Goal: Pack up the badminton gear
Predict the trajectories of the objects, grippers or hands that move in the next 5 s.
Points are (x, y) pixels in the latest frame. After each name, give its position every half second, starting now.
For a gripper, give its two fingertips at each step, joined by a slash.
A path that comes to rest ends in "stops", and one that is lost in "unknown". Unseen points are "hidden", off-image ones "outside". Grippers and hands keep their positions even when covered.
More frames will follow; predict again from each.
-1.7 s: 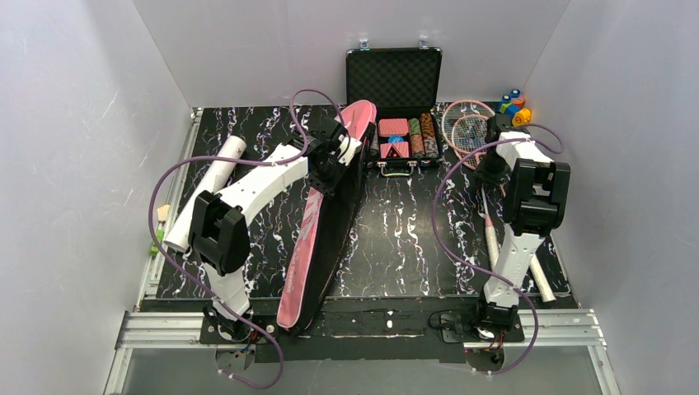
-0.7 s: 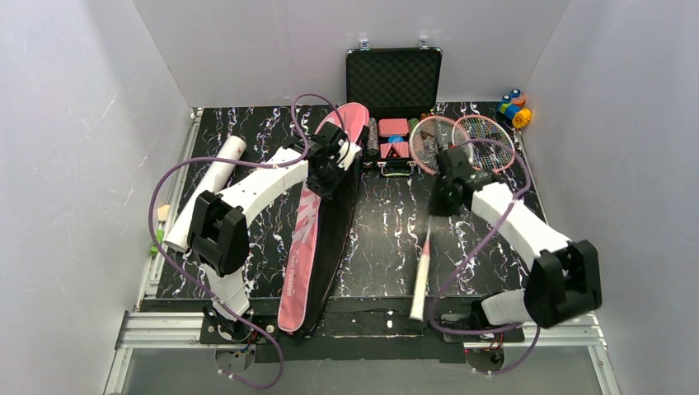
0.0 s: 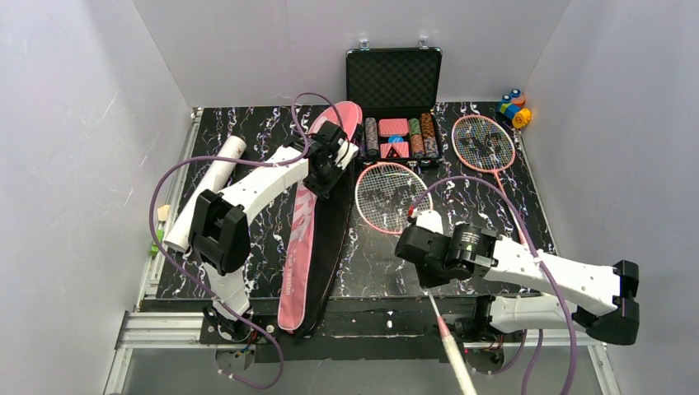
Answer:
pink and black racket bag: (321, 218) (320, 221) (320, 225) (322, 230) stops
pink badminton racket: (417, 275) (398, 283) (383, 278) (373, 251) (357, 233) (348, 231) (343, 246) stops
robot's left gripper: (321, 197)/(321, 197) (320, 202)/(320, 202) (319, 201)/(319, 201) (322, 207)/(322, 207) (325, 212)/(325, 212) (327, 212)/(327, 212) (327, 212)/(327, 212) (323, 210)/(323, 210) stops
robot's right gripper: (424, 280)/(426, 280) (415, 289)/(417, 289) (388, 288)/(390, 287) (365, 260)/(367, 259) (358, 232)/(359, 231) (354, 210)/(356, 209) (335, 219)/(357, 219) (416, 155)/(441, 169) (483, 158)/(504, 176) (495, 173)/(519, 186) (498, 185)/(522, 195)

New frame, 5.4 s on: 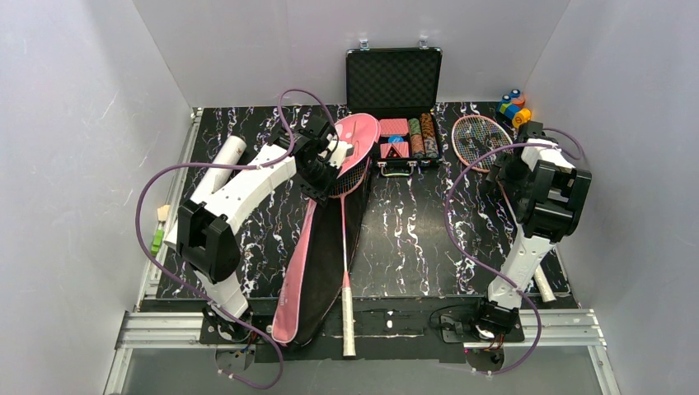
pink badminton racket: (508, 206) (485, 206) (470, 206) (469, 206) (456, 207) (436, 236) (422, 281) (417, 289) (397, 291) (399, 285) (378, 273)
robot's right gripper: (490, 189)/(512, 200) (476, 196)/(489, 202) (460, 195)/(482, 206) (468, 209)/(469, 210) (451, 202)/(452, 202) (426, 236)/(428, 236) (424, 285)/(426, 284) (421, 285)/(423, 284) (403, 294)/(405, 293) (398, 286)/(399, 285) (376, 257)/(377, 256)

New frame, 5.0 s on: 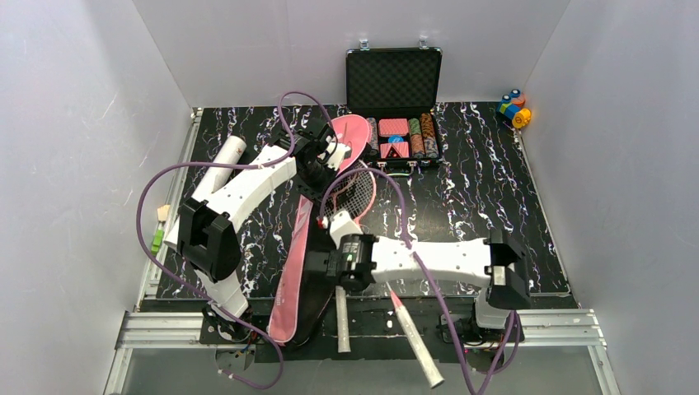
pink and black racket bag: (320, 230) (322, 232) (324, 231) (324, 234) (325, 235) (328, 235) (335, 229) (335, 234) stops
pink badminton racket: (378, 273) (361, 259) (350, 239) (346, 249) (346, 251) (345, 250) (343, 245) (339, 247) stops
robot's left gripper: (320, 206)/(320, 206) (322, 208)/(322, 208) (322, 205)/(322, 205) (324, 208)/(324, 208) (324, 208)/(324, 208) (324, 209)/(324, 209) (325, 210)/(325, 210) (335, 213)/(342, 218) (331, 232)/(343, 241) (330, 242)/(340, 254) (330, 234)/(342, 247)
robot's right gripper: (376, 262)/(378, 261) (351, 250)/(353, 250) (342, 228)/(344, 227) (325, 233)/(346, 227) (355, 226)/(375, 226) (348, 231)/(362, 233) (348, 233)/(348, 233) (344, 220)/(344, 220) stops

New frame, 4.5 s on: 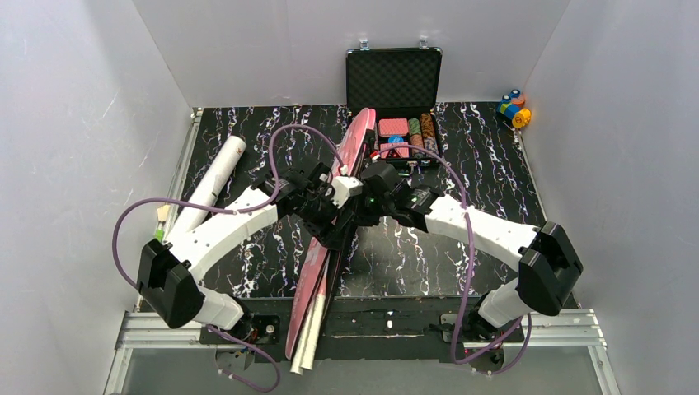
pink badminton racket: (336, 245) (335, 247) (334, 248) (332, 248) (327, 246) stops
robot's left gripper: (329, 235)/(341, 248) (332, 236)/(343, 249) (329, 240)/(341, 254) (330, 243)/(333, 247) (320, 244)/(320, 244) (318, 247)/(318, 247) stops
robot's right gripper: (340, 220)/(340, 220) (342, 220)/(342, 220) (337, 220)/(337, 220) (337, 221)/(337, 221) (355, 210)/(369, 223) (353, 160)/(366, 177) (358, 155)/(368, 173) (369, 149)/(376, 161) (371, 163)/(372, 165) (371, 166)/(371, 166) (373, 171)/(378, 179)

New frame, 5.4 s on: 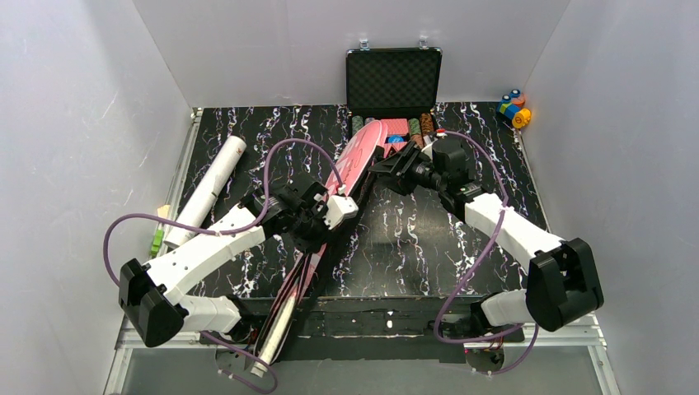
pink badminton racket: (320, 250) (320, 250) (321, 250) (321, 250) (321, 250) (322, 250) (322, 250) (323, 248) (327, 241) (330, 240) (330, 250)
pink badminton racket: (322, 248) (322, 248) (323, 248) (323, 248) (323, 248) (324, 248) (324, 248) (325, 246) (329, 239) (332, 237) (334, 248)
robot's left gripper: (318, 250)/(318, 250) (318, 250)/(318, 250) (319, 249)/(319, 250) (319, 250)/(319, 250) (320, 249)/(320, 249) (320, 249)/(320, 250) (320, 250)/(320, 250) (319, 250)/(319, 250) (326, 239)/(326, 239) (326, 243)/(326, 243) (311, 224)/(324, 247)
robot's right gripper: (371, 166)/(378, 178) (378, 158)/(380, 164) (376, 161)/(377, 163) (377, 160)/(381, 170) (380, 159)/(383, 167) (381, 159)/(381, 161) (382, 165)/(382, 165) (359, 194)/(359, 194) (332, 237)/(332, 237) (338, 238)/(338, 238) (342, 240)/(342, 240)

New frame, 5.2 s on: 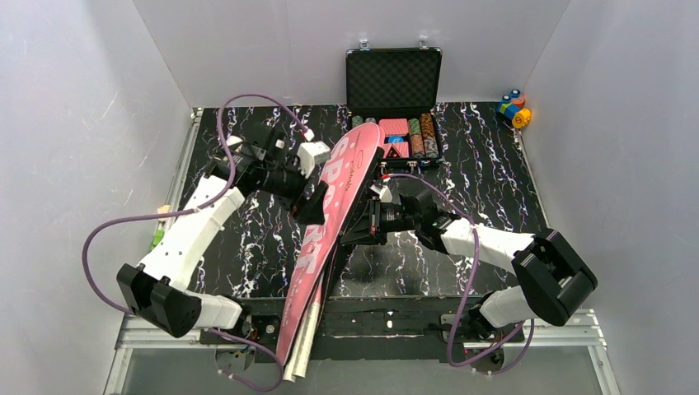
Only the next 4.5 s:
pink and black racket bag: (330, 241) (329, 242) (326, 243) (325, 243) (329, 237) (333, 222) (338, 221) (342, 227) stops
pink badminton racket: (330, 254) (328, 254) (326, 255) (324, 255) (326, 247) (333, 230) (342, 230) (345, 234) stops
pink badminton racket: (334, 252) (332, 252) (330, 253) (329, 253) (329, 245) (335, 228) (343, 228) (346, 231) stops
robot's left gripper: (307, 202)/(324, 222) (330, 205)/(348, 219) (335, 213)/(345, 221) (336, 213)/(343, 218) (338, 205)/(338, 205) (321, 184)/(321, 184) (304, 182)/(317, 187) (300, 189)/(310, 228) (346, 219)/(337, 255) (352, 224)/(346, 244)
robot's right gripper: (342, 240)/(342, 240) (339, 240)/(339, 240) (333, 240)/(333, 240) (330, 238)/(330, 238) (326, 231)/(326, 231) (333, 252)/(333, 252) (358, 267)/(358, 267) (370, 270)/(370, 270) (371, 263)/(371, 263) (372, 262)/(372, 262)

